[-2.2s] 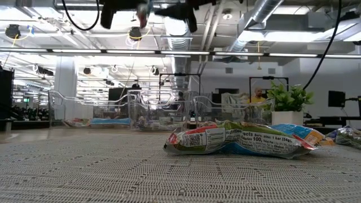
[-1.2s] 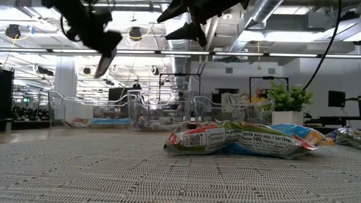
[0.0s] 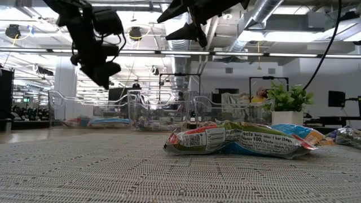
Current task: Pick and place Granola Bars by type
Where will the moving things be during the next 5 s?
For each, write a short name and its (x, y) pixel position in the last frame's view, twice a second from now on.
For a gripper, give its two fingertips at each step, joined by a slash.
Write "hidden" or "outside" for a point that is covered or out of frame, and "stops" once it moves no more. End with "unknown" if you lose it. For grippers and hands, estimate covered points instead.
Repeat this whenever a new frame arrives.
red and green granola bar: (240, 140) (240, 140) (240, 140) (240, 140) (239, 140) (238, 140) (234, 139) (180, 106) (130, 69) (112, 37) (120, 32)
robot's left gripper: (101, 87)/(107, 90) (124, 40)/(130, 35) outside outside outside outside outside outside outside outside (124, 19)/(128, 8)
robot's right gripper: (158, 22)/(166, 37) (162, 1)/(166, 23) outside outside/(212, 18) (248, 104)/(242, 121) (248, 129)/(243, 138) (242, 132)/(240, 135) (186, 107)/(187, 108) (120, 56)/(120, 57) (115, 35)/(115, 35) (122, 29)/(122, 29)

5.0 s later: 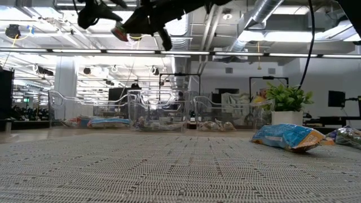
red and green granola bar: (120, 32) (120, 27) (120, 22) (121, 21) (118, 24) (108, 34) (98, 44) (92, 63) (87, 91) (71, 122) (71, 122)
robot's left gripper: (124, 19)/(128, 8) (122, 24)/(127, 14) (122, 24)/(127, 14) (124, 19)/(125, 17) (124, 19)/(124, 19) (117, 29)/(117, 29) (102, 31)/(102, 31) (100, 60)/(100, 60) (98, 82)/(99, 82) (99, 91)/(101, 92) (104, 80)/(107, 82)
robot's right gripper: (122, 29)/(122, 29) (126, 29)/(126, 29) (121, 16)/(121, 16) (120, 14)/(120, 14) (120, 15)/(120, 15) (121, 25)/(131, 36) (123, 33)/(134, 45) (123, 34)/(133, 46) (122, 35)/(133, 47) (123, 36)/(134, 48) (124, 38)/(134, 50)

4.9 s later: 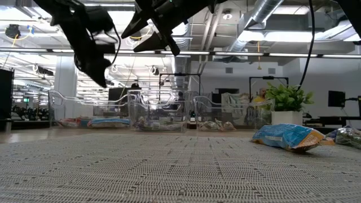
robot's left gripper: (102, 87)/(105, 89) (103, 31)/(106, 26) (89, 19)/(89, 11) (98, 40)/(98, 32) (100, 53)/(100, 45) (99, 53)/(98, 46) (99, 39)/(95, 31) (99, 45)/(96, 38) (98, 58)/(93, 51) stops
robot's right gripper: (124, 37)/(134, 49) (125, 40)/(136, 51) (127, 44)/(137, 55) (134, 53)/(144, 63) (137, 54)/(146, 66) (139, 54)/(148, 66) (139, 51)/(147, 65) (138, 48)/(147, 63) (180, 64)/(182, 75) (232, 59)/(228, 67) (284, 58)/(278, 63)

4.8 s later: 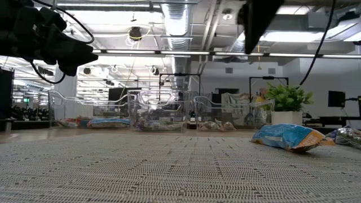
blue and orange granola bar: (290, 138) (290, 138) (290, 138) (294, 138) (292, 136) (218, 76) (224, 77) (230, 78) (235, 96) (240, 123) (239, 124)
robot's right gripper: (254, 47)/(249, 54) (293, 82)/(298, 87) (260, 98)/(280, 106) (274, 138)/(296, 139) (279, 138)/(285, 138) (215, 80)/(217, 82) (200, 47)/(201, 48) (219, 64)/(220, 65) (232, 98)/(233, 98) (228, 101)/(235, 99) (221, 51)/(228, 61)

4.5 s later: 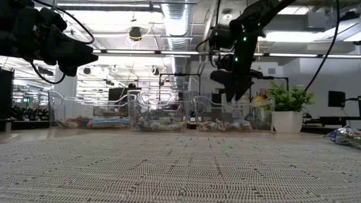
purple and green granola bar: (347, 137) (347, 137) (347, 137) (347, 137) (347, 138) (346, 137) (281, 79) (194, 29) (174, 48) (171, 83) (171, 98)
robot's right gripper: (228, 101)/(235, 99) (221, 51)/(228, 61) (276, 57)/(289, 71) (335, 104)/(359, 102) (353, 139)/outside (345, 145)/(359, 144) (282, 97)/(283, 98) (179, 24)/(180, 27) (171, 46)/(172, 48) (165, 83)/(167, 83) (165, 88)/(173, 91)

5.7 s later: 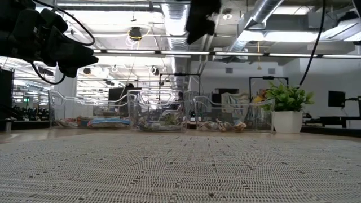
orange and green granola bar: hidden hidden hidden hidden hidden hidden (270, 16) (248, 43) (221, 77) (222, 95) (224, 112)
robot's right gripper: (188, 32)/(189, 43) (299, 35)/(279, 48) outside outside outside outside (317, 38)/(314, 41) (204, 33)/(204, 34) (217, 83)/(219, 83) (229, 103)/(231, 103) (222, 91)/(228, 92)

